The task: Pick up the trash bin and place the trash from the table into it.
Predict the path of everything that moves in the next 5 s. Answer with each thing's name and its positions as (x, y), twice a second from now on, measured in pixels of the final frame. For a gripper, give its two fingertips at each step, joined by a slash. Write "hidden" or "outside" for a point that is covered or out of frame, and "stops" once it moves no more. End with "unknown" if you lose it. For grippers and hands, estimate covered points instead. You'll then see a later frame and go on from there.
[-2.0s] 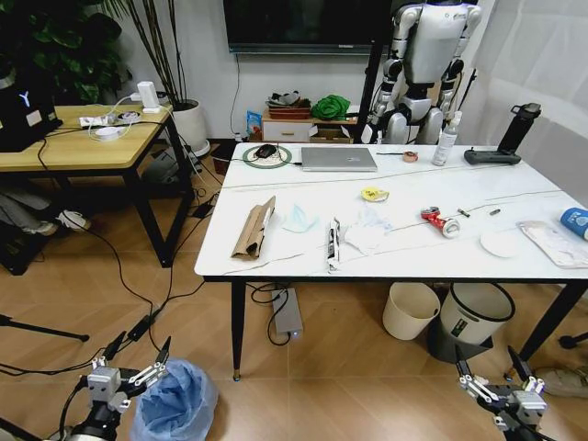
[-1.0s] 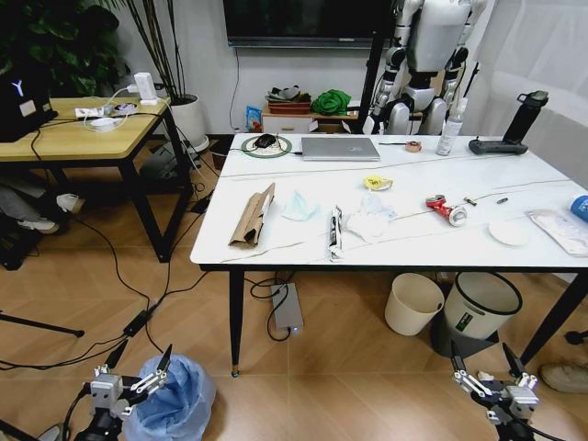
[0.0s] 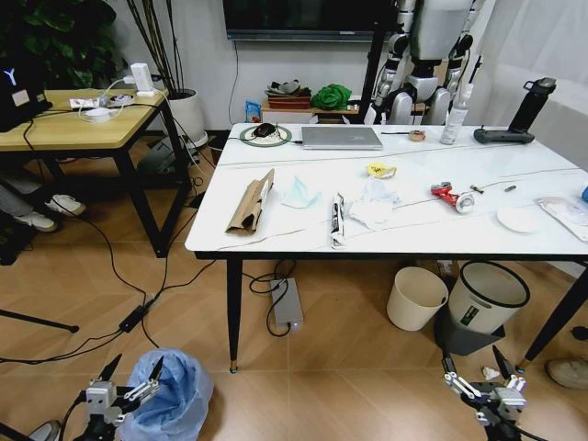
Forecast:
trash bin with blue liner: (166, 399) (164, 397) (162, 395) (160, 392) (158, 391) (156, 389) (154, 387) (155, 388) (155, 388) (155, 389) (159, 391)
brown cardboard piece: (251, 203) (250, 196) (249, 190) (248, 183) (247, 175) (246, 167) (245, 160) stops
long black-and-white wrapper: (337, 220) (339, 213) (340, 206) (342, 200) (343, 193) (345, 185) (345, 177) stops
light blue face mask: (300, 195) (300, 188) (300, 181) (301, 173) (302, 166) (302, 158) (302, 150) stops
crumpled white paper: (374, 204) (376, 197) (378, 189) (380, 182) (382, 174) (385, 166) (387, 159) stops
robot's left gripper: (122, 359)/(160, 359) (114, 370)/(150, 366) (109, 380)/(143, 372) (103, 386)/(137, 376) (98, 391)/(133, 379) (92, 397)/(127, 383) (91, 390)/(126, 378) (96, 401)/(130, 386) (100, 402)/(129, 390) (112, 398)/(122, 393) (124, 396)/(124, 396)
robot's right gripper: (491, 349)/(448, 348) (478, 357)/(436, 355) (451, 370)/(411, 368) (446, 377)/(406, 374) (444, 377)/(404, 375) (443, 378)/(404, 376) (443, 379)/(404, 377) stops

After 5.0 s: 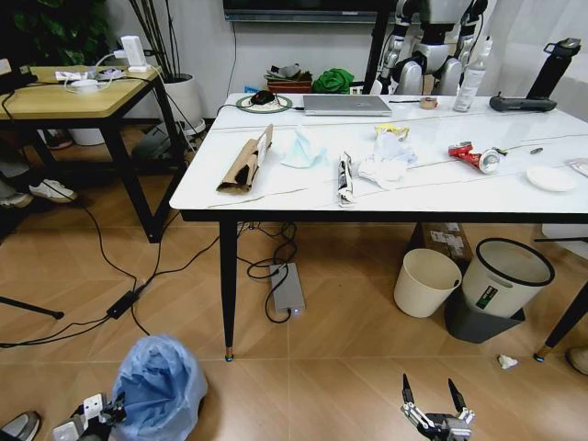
trash bin with blue liner: (159, 391) (181, 390) (216, 398) (224, 395) stops
brown cardboard piece: (245, 162) (245, 162) (247, 169) (247, 177) (248, 186) (250, 194) (251, 200) (252, 207) (253, 213) (253, 219) (254, 226)
long black-and-white wrapper: (345, 179) (345, 179) (344, 186) (343, 195) (341, 203) (339, 211) (338, 218) (337, 224) (335, 230) (335, 236) (334, 241)
light blue face mask: (302, 152) (302, 152) (302, 160) (301, 168) (300, 177) (300, 185) (300, 192) (300, 198) (300, 205) (299, 211) (299, 217)
crumpled white paper: (387, 160) (387, 160) (384, 168) (381, 176) (379, 186) (377, 194) (375, 201) (372, 208) (370, 214) (369, 220) (368, 227)
robot's left gripper: (124, 396)/(124, 396) (148, 384)/(148, 384) (176, 389)/(176, 389) (184, 386)/(184, 386) stops
robot's right gripper: (447, 382)/(408, 380) (447, 380)/(408, 378) (448, 385)/(409, 382) (462, 389)/(421, 385) (454, 392)/(412, 389) (453, 390)/(411, 388) (459, 379)/(416, 377) (473, 357)/(425, 356) (477, 345)/(428, 343) (469, 352)/(421, 351) (469, 354)/(421, 352)

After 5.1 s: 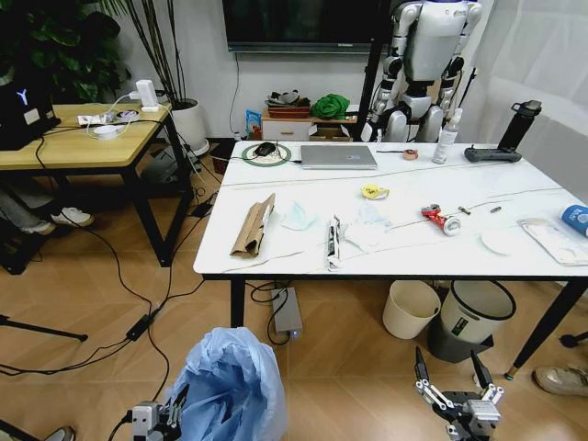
trash bin with blue liner: (228, 396) (228, 396) (228, 396) (228, 396) (212, 392) (189, 388) (185, 385) (185, 382) (186, 380) (189, 379) (204, 375)
brown cardboard piece: (254, 227) (254, 232) (255, 238) (255, 243) (256, 244) (256, 244) (256, 243) (256, 243) (257, 243) (254, 240) (241, 221)
long black-and-white wrapper: (334, 243) (333, 248) (332, 254) (331, 258) stops
light blue face mask: (299, 218) (299, 223) (299, 229) (299, 233) stops
crumpled white paper: (367, 228) (366, 233) (365, 239) (363, 243) stops
robot's left gripper: (186, 389)/(186, 389) (186, 389)/(186, 389) (186, 389)/(186, 389) (187, 389)/(187, 389) (176, 383)/(176, 383) (147, 383)/(147, 383) (136, 385)/(136, 385) (136, 384)/(136, 384) (139, 380)/(139, 380) (139, 379)/(139, 379) (147, 377)/(147, 377)
robot's right gripper: (469, 354)/(421, 353) (469, 354)/(421, 352) (469, 354)/(421, 353) (469, 353)/(421, 352) (444, 348)/(402, 348) (408, 258)/(374, 255) (304, 241)/(272, 240) (282, 243)/(251, 245) (270, 255)/(245, 256) (261, 256)/(253, 256) (260, 245)/(260, 245)

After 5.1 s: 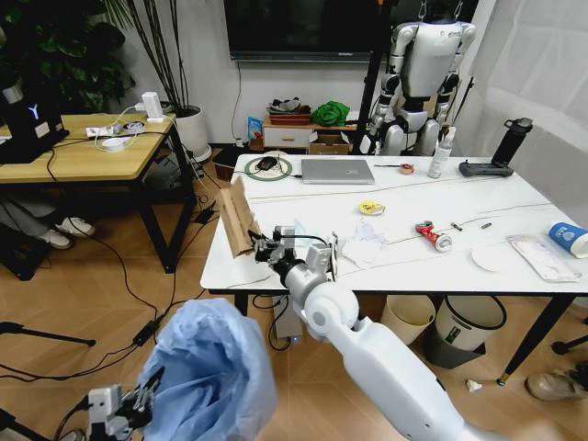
trash bin with blue liner: (208, 374) (201, 387) (208, 364) (206, 366) (198, 365) (201, 364) (205, 365) (209, 364) stops
brown cardboard piece: (238, 217) (268, 204) (238, 240) (183, 281) (176, 317) (185, 345) (205, 363) (209, 361) stops
robot's left gripper: (149, 376)/(149, 376) (161, 372)/(162, 372) (168, 342)/(168, 342) (166, 352)/(166, 352) (156, 349)/(156, 349) (161, 348)/(161, 348) (163, 352)/(163, 352) (166, 350)/(166, 350) stops
robot's right gripper: (258, 242)/(258, 242) (285, 225)/(285, 225) (262, 264)/(262, 264) (216, 313)/(216, 313) (211, 336)/(211, 336) (218, 341)/(207, 353) (273, 248)/(244, 263) (340, 270)/(308, 275) (345, 270)/(317, 273) (334, 273)/(323, 275) (333, 272)/(333, 272)

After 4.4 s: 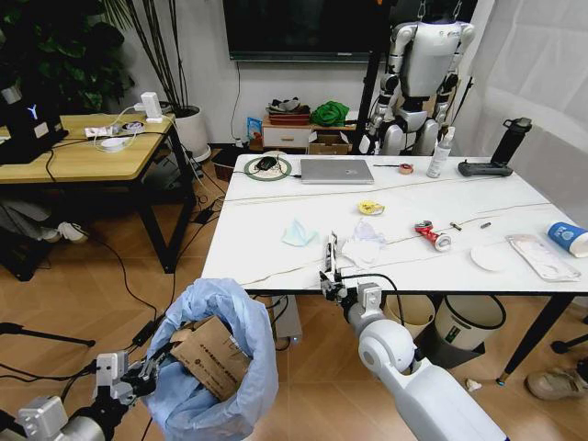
trash bin with blue liner: (210, 361) (210, 362) (210, 363) (210, 364) (204, 359) (197, 358) (199, 359) (201, 360) stops
brown cardboard piece: (210, 357) (210, 358) (210, 359) (210, 362) (203, 356) (195, 353) (198, 353) (201, 353) (203, 352) stops
long black-and-white wrapper: (331, 259) (333, 253) (312, 240) (256, 219) (140, 274) (158, 298) (174, 335) (190, 372) (202, 401) stops
light blue face mask: (300, 234) (291, 235) (287, 235) stops
robot's left gripper: (167, 346)/(167, 346) (167, 346)/(167, 346) (168, 346)/(168, 346) (167, 348)/(167, 348) (162, 341)/(162, 341) (154, 338)/(154, 338) (157, 338)/(157, 338) stops
robot's right gripper: (336, 273)/(322, 275) (330, 274)/(330, 274) (348, 250)/(348, 250) (267, 240)/(266, 240) (182, 302)/(182, 302) (202, 325)/(202, 326) (208, 320)/(201, 328) (247, 236)/(220, 252) (293, 219)/(265, 228) (303, 229)/(284, 235) (293, 235)/(288, 237)

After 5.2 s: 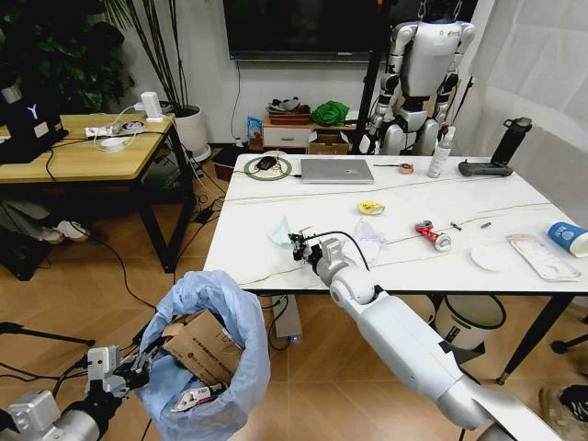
light blue face mask: (284, 233) (239, 229) (196, 284) (200, 321) (217, 354) (228, 361) (230, 357) stops
crumpled white paper: (364, 244) (364, 244) (364, 244) (364, 244) (364, 244) (364, 244) (364, 244) (359, 244) (353, 243) (346, 246) (309, 223)
robot's right gripper: (291, 236)/(291, 236) (262, 210)/(262, 210) (180, 280)/(180, 280) (201, 314)/(190, 328) (240, 305)/(213, 342) (309, 238)/(278, 256) (403, 218)/(373, 220) (380, 227)/(356, 230) (371, 232)/(361, 234) (360, 243)/(359, 243) (341, 206)/(341, 206)

